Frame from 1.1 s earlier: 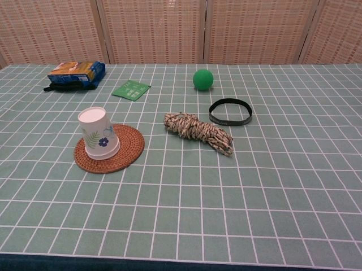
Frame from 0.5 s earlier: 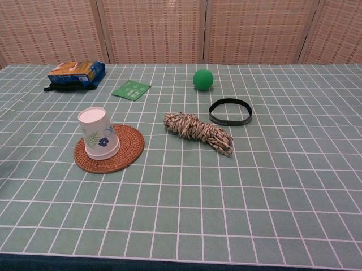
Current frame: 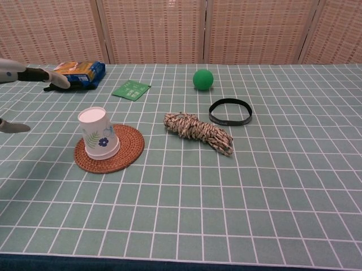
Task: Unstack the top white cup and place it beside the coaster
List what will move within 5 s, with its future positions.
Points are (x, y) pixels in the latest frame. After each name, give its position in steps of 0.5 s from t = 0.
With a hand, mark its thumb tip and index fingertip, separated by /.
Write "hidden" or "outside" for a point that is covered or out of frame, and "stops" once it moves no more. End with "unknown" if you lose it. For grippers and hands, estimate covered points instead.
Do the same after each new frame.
white paper cup with blue flower: (98, 132) (98, 132) (98, 132) (98, 132) (98, 132) (98, 132) (97, 132) (96, 128) (93, 113) (74, 87) (50, 83)
silver and black robot hand: (29, 129)/(69, 87) (64, 122)/(102, 86) (72, 128)/(105, 97) (74, 129)/(105, 104) (76, 128)/(104, 109) (77, 127)/(102, 111) (79, 125)/(100, 112) (79, 120)/(100, 107) (74, 104)/(96, 90) (52, 76)/(75, 61) (26, 72)/(48, 57)

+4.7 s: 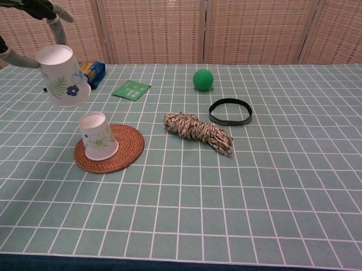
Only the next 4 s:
white paper cup with blue flower: (64, 76) (40, 87) (24, 101) (20, 117) (24, 127) (28, 132) (31, 134) stops
silver and black robot hand: (40, 65)/(63, 49) (17, 77)/(37, 62) (3, 93)/(19, 78) (0, 110)/(16, 95) (3, 121)/(21, 106) (7, 127)/(23, 111) (9, 125)/(31, 98) outside outside

